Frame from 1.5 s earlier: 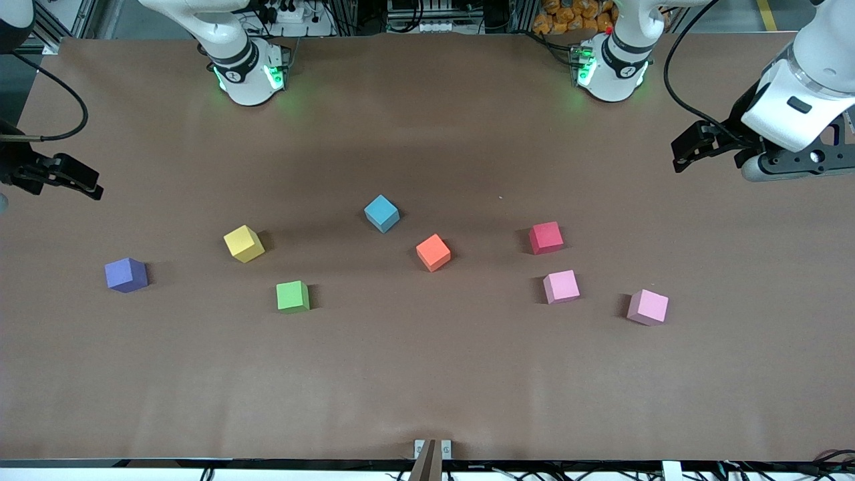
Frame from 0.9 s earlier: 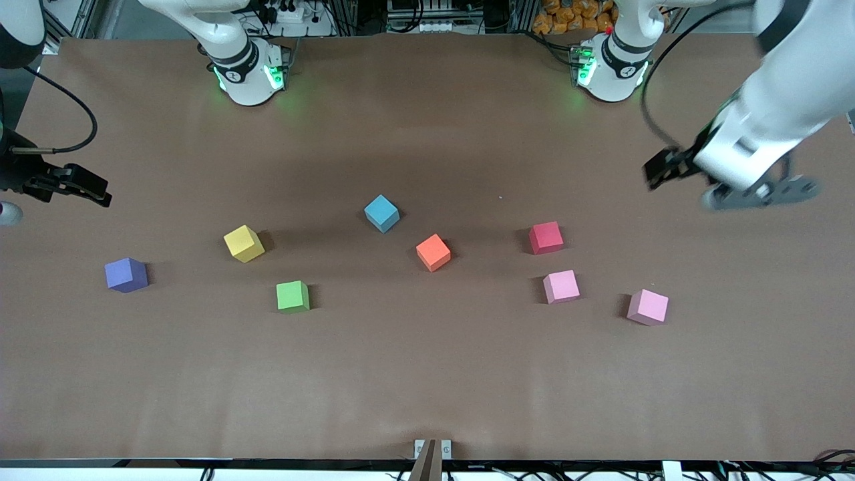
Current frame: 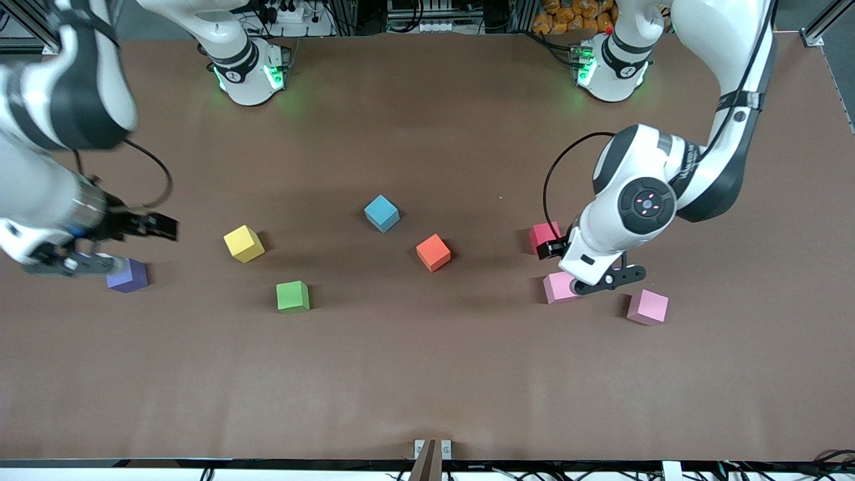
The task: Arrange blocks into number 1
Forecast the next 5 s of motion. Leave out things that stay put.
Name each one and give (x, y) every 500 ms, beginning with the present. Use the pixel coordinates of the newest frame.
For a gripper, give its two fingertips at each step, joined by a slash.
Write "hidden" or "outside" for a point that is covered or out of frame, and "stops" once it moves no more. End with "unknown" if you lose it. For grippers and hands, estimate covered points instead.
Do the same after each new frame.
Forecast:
red block: (545, 238) hidden hidden hidden hidden hidden hidden hidden hidden (391, 134) (387, 129)
green block: (293, 295) (293, 295) (293, 295) (293, 295) (294, 296) (294, 298) (286, 300) (274, 284) (261, 264) (249, 246) (241, 231)
robot's left gripper: (548, 254)/(588, 244) (538, 247)/(575, 236) (527, 242)/(561, 231) (527, 241)/(560, 230) (529, 241)/(555, 232) (531, 243)/(552, 236) (488, 216)/(510, 211) (436, 167)/(457, 164) (401, 136)/(421, 134) (376, 135)/(396, 131) (372, 129)/(392, 127)
robot's right gripper: (129, 239)/(177, 238) (191, 275)/(231, 273) (233, 296)/(271, 293) (259, 305)/(295, 302) (266, 305)/(302, 302) (273, 307)/(308, 303) (273, 309)/(296, 307) (256, 299)/(280, 297) (244, 263)/(268, 262) (238, 255)/(262, 254) (226, 227)/(251, 226)

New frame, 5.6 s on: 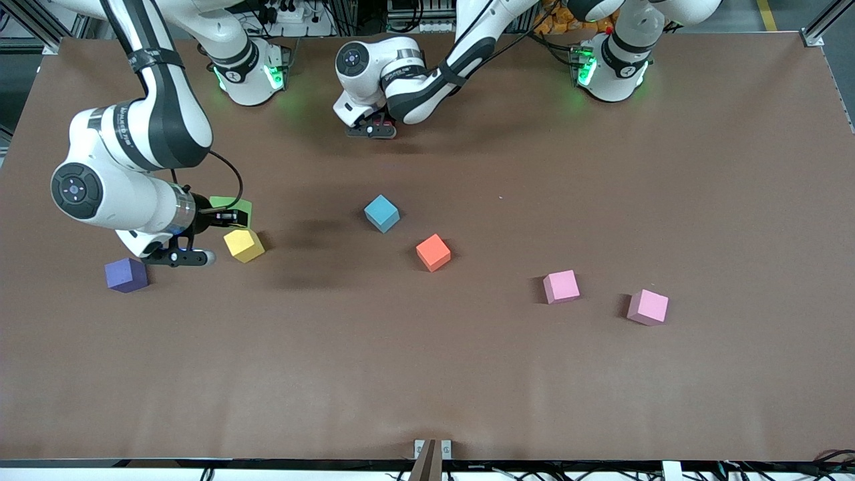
green block: (231, 212) (244, 209) (257, 205) (284, 194) (317, 176) hidden hidden hidden (383, 141) stops
robot's left gripper: (371, 122)/(391, 122) (368, 123)/(398, 123) (367, 147)/(400, 141) (388, 199)/(419, 181) (411, 237)/(437, 212) (443, 267)/(465, 238) (448, 270)/(469, 241) (446, 270)/(467, 241) (445, 269)/(466, 241) (444, 269)/(465, 241) (438, 267)/(459, 239)
robot's right gripper: (220, 222)/(245, 222) (220, 222)/(245, 222) (246, 214)/(271, 215) (270, 204)/(295, 204) (312, 181)/(335, 182) (347, 162)/(370, 162) (366, 150)/(388, 150) (370, 146)/(391, 146) (371, 145)/(392, 145) (367, 144)/(396, 145) (354, 150)/(388, 151)

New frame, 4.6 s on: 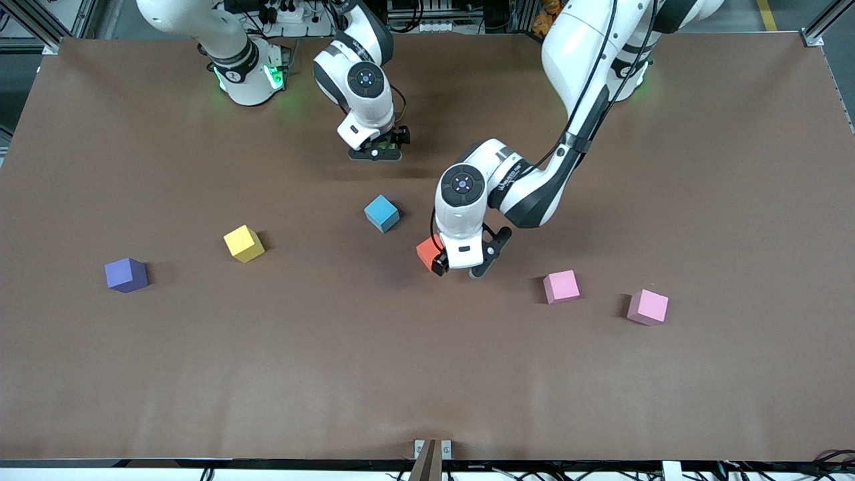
light blue block: (382, 212) (382, 212) (382, 212) (381, 212) (381, 211) (382, 210) (383, 209) (384, 208) (382, 196) (379, 181) (378, 173)
robot's left gripper: (444, 269)/(465, 241) (431, 266)/(452, 238) (398, 247)/(415, 219) (382, 224)/(398, 197) (380, 225)/(396, 198) (374, 221)/(391, 195) (373, 217)/(391, 193) (373, 216)/(386, 201) (369, 197)/(387, 189) (366, 179)/(386, 176) (365, 172)/(384, 170)
robot's right gripper: (366, 144)/(398, 145) (340, 156)/(375, 156) (255, 202)/(294, 200) (202, 219)/(245, 217) (163, 226)/(207, 228) (125, 229)/(170, 236) (104, 230)/(149, 239) (107, 226)/(151, 236) (119, 217)/(158, 236) (126, 210)/(165, 229) (127, 208)/(167, 227)

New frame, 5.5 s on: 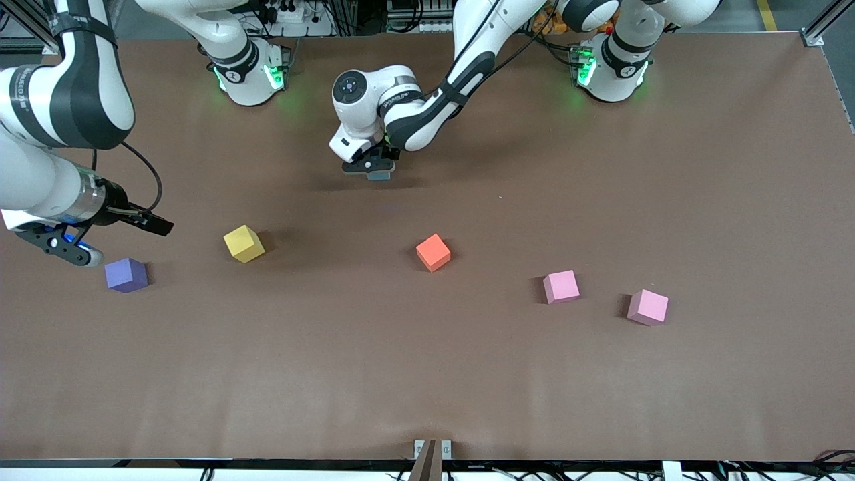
robot's left gripper: (367, 164)/(387, 163) (366, 156)/(385, 155) (365, 152)/(392, 151) (360, 161)/(393, 158) (386, 215)/(420, 204) (437, 267)/(472, 251) (502, 305)/(539, 288) (557, 313)/(595, 295) (549, 297)/(587, 285) (491, 275)/(527, 261) (444, 275)/(474, 255)
robot's right gripper: (130, 208)/(170, 227) (134, 208)/(174, 227) (138, 209)/(177, 227) (142, 209)/(181, 227) (164, 223)/(202, 238) (207, 245)/(238, 257) (218, 233)/(245, 250) (219, 233)/(244, 253) (223, 228)/(247, 247) (230, 227)/(252, 244) (238, 236)/(254, 247)

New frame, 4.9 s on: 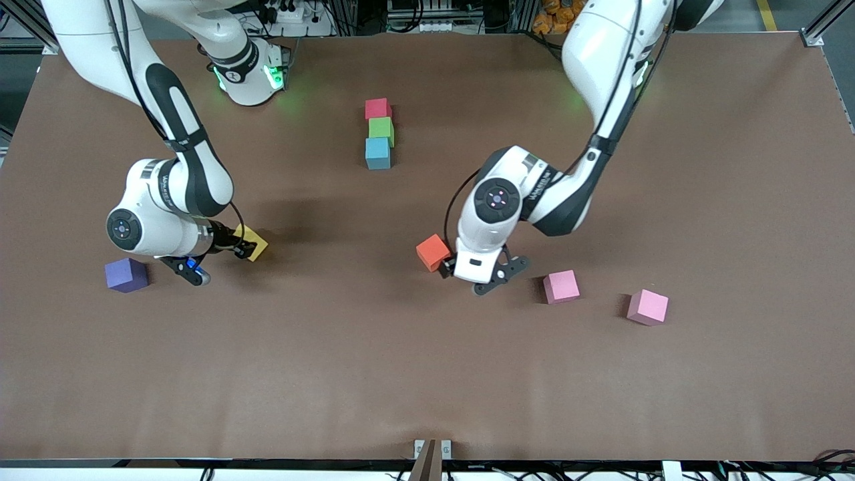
yellow block: (247, 243) (262, 240) (294, 222) (334, 207) (360, 199) (381, 186) (384, 179) (381, 177) stops
robot's left gripper: (449, 274)/(480, 254) (413, 268)/(443, 249) (413, 260)/(442, 242) (418, 256)/(447, 237) (417, 254)/(446, 236) (414, 255)/(443, 237) (418, 256)/(441, 242) (420, 255)/(438, 244) (418, 254)/(436, 244) (417, 254)/(436, 244) (397, 242)/(419, 236)
robot's right gripper: (238, 235)/(254, 246) (234, 242)/(255, 248) (281, 215)/(302, 216) (324, 197)/(345, 199) (348, 192)/(369, 194) (370, 178)/(390, 178) (371, 172)/(391, 172) (370, 171)/(390, 172) (365, 168)/(389, 169) (350, 167)/(384, 169) (299, 189)/(335, 189)

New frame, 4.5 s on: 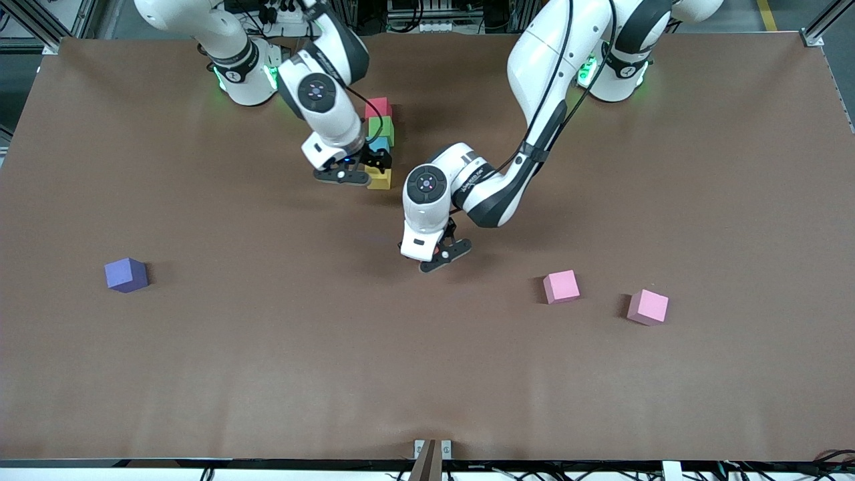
orange block: hidden hidden (381, 211) (380, 204) (381, 201) (380, 198) stops
robot's left gripper: (416, 254)/(435, 244) (394, 240)/(416, 235) (368, 215)/(390, 212) (366, 203)/(387, 202) (369, 202)/(390, 201) (368, 198)/(389, 198) stops
robot's right gripper: (348, 167)/(381, 170) (290, 193)/(326, 192) (216, 218)/(255, 212) (195, 244)/(234, 239) (195, 246)/(234, 241) (194, 246)/(233, 241) (174, 241)/(216, 236) (133, 240)/(180, 236) (70, 231)/(122, 238) (31, 213)/(83, 224) (31, 205)/(83, 216)

